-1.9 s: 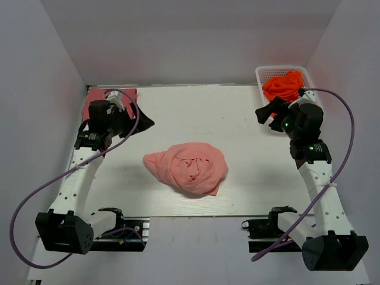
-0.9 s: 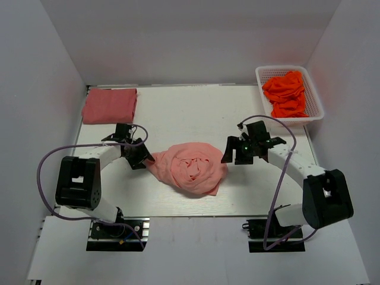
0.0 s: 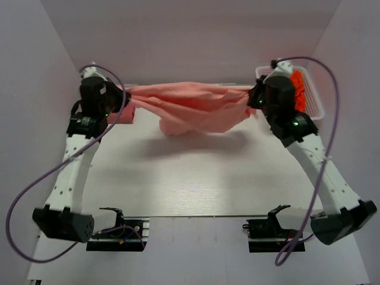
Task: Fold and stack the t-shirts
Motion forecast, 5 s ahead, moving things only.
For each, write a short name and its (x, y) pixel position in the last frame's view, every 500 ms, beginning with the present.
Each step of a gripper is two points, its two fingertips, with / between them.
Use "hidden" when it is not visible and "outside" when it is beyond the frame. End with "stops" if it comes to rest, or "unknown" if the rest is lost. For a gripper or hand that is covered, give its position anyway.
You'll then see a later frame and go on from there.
salmon pink t-shirt: (192, 107) (208, 98) (205, 127) (194, 156) (198, 163) (198, 158) (198, 156) (198, 156) (192, 156) (192, 150) (198, 151)
robot's left gripper: (129, 94)/(129, 94) (92, 73)/(92, 73) (33, 83)/(33, 83) (42, 80)/(42, 80) (127, 99)/(127, 99) (138, 88)/(152, 80) (151, 120)/(166, 112) (163, 173)/(178, 167) (148, 178)/(165, 169) (144, 146)/(160, 139) (149, 115)/(166, 111)
robot's right gripper: (250, 92)/(250, 92) (303, 63)/(303, 63) (369, 77)/(369, 77) (334, 81)/(334, 81) (246, 94)/(246, 94) (232, 83)/(246, 85) (232, 117)/(249, 119) (229, 155)/(246, 157) (212, 126)/(228, 127) (218, 152)/(234, 154) (218, 153)/(235, 153)

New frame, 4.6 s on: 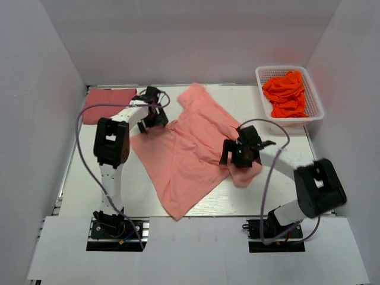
salmon pink t-shirt: (192, 149) (198, 152) (205, 154) (205, 154) (207, 153) (208, 149) (207, 146) stops
robot's left gripper: (148, 132)/(164, 126) (144, 126)/(162, 120) (148, 195)/(163, 186) (153, 219)/(164, 213) (167, 189)/(167, 189) (161, 166)/(161, 166) (162, 161)/(162, 161) (163, 159)/(163, 159) (163, 161)/(163, 161) stops
robot's right gripper: (220, 163)/(236, 165) (218, 143)/(235, 143) (226, 172)/(243, 174) (225, 173)/(243, 175) (233, 177)/(252, 181) (242, 192)/(242, 192) (229, 141)/(230, 141) (230, 142)/(248, 144) (235, 164)/(240, 164) (233, 159)/(238, 159) (233, 160)/(240, 162)

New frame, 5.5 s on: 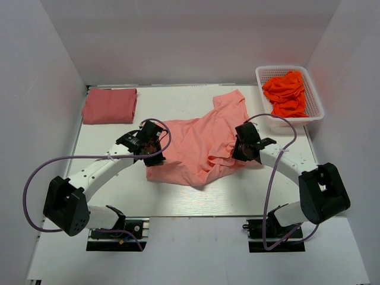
salmon pink t-shirt: (205, 144) (214, 123) (227, 98) (244, 131) (229, 151) (206, 160) (204, 159) (204, 159) (196, 159) (191, 159) (191, 159)
robot's left gripper: (162, 163)/(162, 163) (152, 120)/(152, 120) (106, 81)/(106, 81) (87, 82)/(87, 82) (88, 90)/(88, 90) (143, 112)/(143, 112) (139, 106)/(155, 100) (148, 122)/(165, 117) (138, 153)/(154, 147) (132, 144)/(149, 136) (148, 145)/(165, 139)
robot's right gripper: (234, 156)/(234, 156) (269, 103)/(269, 103) (357, 58)/(357, 58) outside outside (268, 85)/(268, 85) (232, 80)/(249, 78) (243, 115)/(261, 120) (232, 155)/(249, 160) (225, 142)/(240, 147) (253, 150)/(270, 158)

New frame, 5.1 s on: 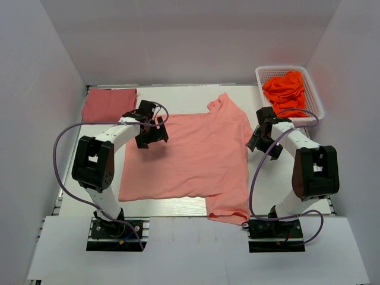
salmon pink t-shirt: (191, 159) (191, 159) (193, 159) (196, 158) (196, 158) (195, 158) (199, 160) (199, 161) (198, 160) stops
robot's left gripper: (148, 147)/(165, 141) (145, 151)/(163, 146) (139, 154)/(157, 149) (140, 153)/(158, 149) (145, 149)/(162, 145) (145, 151)/(162, 147) (142, 152)/(159, 147) (141, 151)/(158, 146) (147, 136)/(164, 132) (150, 133)/(167, 129) (150, 131)/(166, 127)
robot's right gripper: (254, 151)/(271, 159) (245, 150)/(261, 156) (254, 152)/(265, 158) (270, 152)/(282, 158) (255, 156)/(261, 158) (253, 160)/(254, 160) (271, 165)/(271, 165) (280, 170)/(288, 176) (259, 152)/(268, 157) (258, 154)/(266, 158) (259, 141)/(263, 142)

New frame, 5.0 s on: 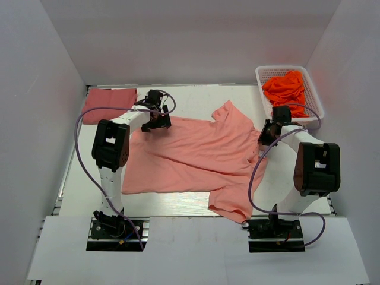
salmon pink t-shirt: (197, 158) (197, 157) (197, 157) (197, 157) (199, 153) (199, 145) stops
robot's left gripper: (150, 131)/(166, 127) (149, 130)/(166, 127) (149, 130)/(165, 126) (148, 130)/(165, 126) (148, 130)/(165, 126) (148, 127)/(165, 124) (149, 119)/(166, 116) (150, 146)/(167, 141) (145, 146)/(161, 141) (144, 146)/(161, 141) (146, 141)/(164, 136)
robot's right gripper: (259, 142)/(263, 143) (258, 138)/(263, 140) (260, 139)/(266, 142) (260, 136)/(260, 136) (263, 109)/(263, 109) (255, 116)/(264, 119) (260, 133)/(266, 136) (260, 138)/(260, 138) (278, 140)/(278, 140) (278, 141)/(287, 145) (235, 162)/(249, 165)

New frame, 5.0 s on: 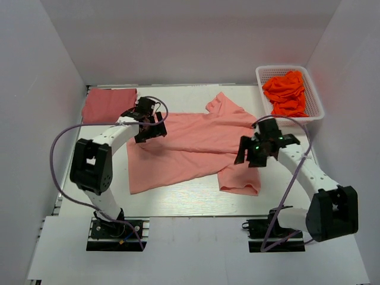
robot's left gripper: (146, 141)/(164, 136) (141, 158)/(159, 152) stops
robot's right gripper: (235, 163)/(248, 165) (214, 182)/(224, 182) (217, 175)/(217, 175) (194, 185)/(207, 182) (226, 176)/(238, 177) (232, 190)/(244, 190) (241, 193)/(243, 193) (235, 184)/(235, 184) (220, 182)/(222, 182) (216, 170)/(234, 169) (231, 171)/(249, 176)

